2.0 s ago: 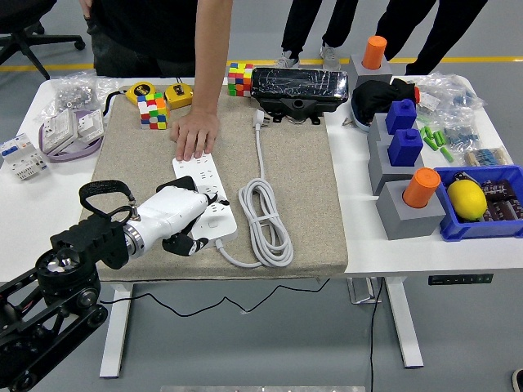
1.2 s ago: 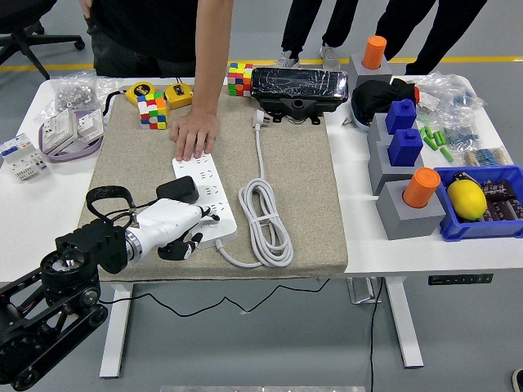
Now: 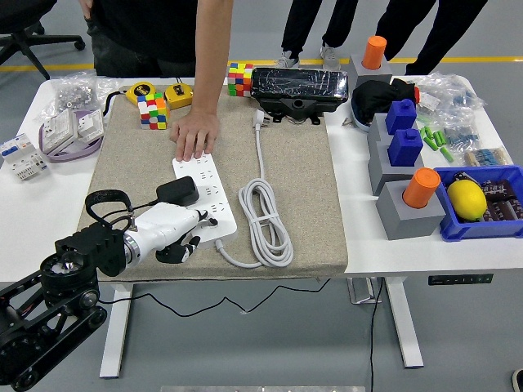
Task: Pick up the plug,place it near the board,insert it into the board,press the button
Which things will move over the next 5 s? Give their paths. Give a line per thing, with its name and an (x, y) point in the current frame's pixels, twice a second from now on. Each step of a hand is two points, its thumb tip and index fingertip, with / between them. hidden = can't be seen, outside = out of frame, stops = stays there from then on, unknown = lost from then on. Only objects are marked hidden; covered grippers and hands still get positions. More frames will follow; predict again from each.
white and black robot hand: (198, 239)/(216, 223) (201, 233)/(220, 214) (211, 194)/(227, 169) (206, 198)/(207, 151) (205, 212)/(192, 160) (200, 214)/(189, 177) (198, 210)/(188, 177) (196, 212)/(187, 178) (196, 211)/(188, 178) (195, 206)/(187, 177) (195, 206)/(187, 177)

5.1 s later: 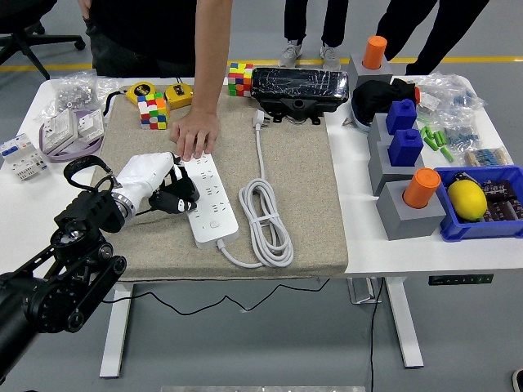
black power adapter plug: (177, 191) (174, 185) (172, 177) (173, 173) (139, 180) (137, 178) stops
white power strip: (206, 200) (203, 196) (202, 190) (204, 190) (204, 201) stops
white and black robot hand: (195, 207)/(187, 177) (190, 199)/(183, 171) (188, 190)/(182, 163) (189, 180)/(183, 155) (186, 178)/(179, 159) (180, 157)/(172, 146) (172, 135)/(160, 126) (135, 118)/(115, 88) (109, 138)/(112, 102) (92, 153)/(111, 111) (115, 125)/(117, 97)
human hand: (172, 139)/(179, 158) (172, 138)/(178, 157) (172, 138)/(178, 156) (172, 141)/(179, 160) (173, 151)/(177, 171) (174, 147)/(179, 167) (175, 145)/(181, 163) (150, 58)/(169, 59) outside outside outside

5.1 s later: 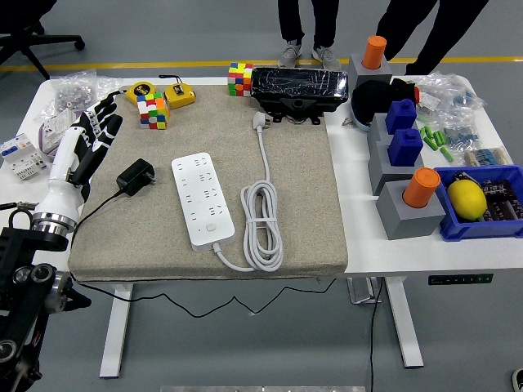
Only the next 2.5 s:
white and black robot hand: (120, 118)/(118, 93) (129, 120)/(119, 99) (134, 116)/(122, 92) (137, 117)/(125, 92) (139, 118)/(125, 91) (144, 120)/(126, 92)

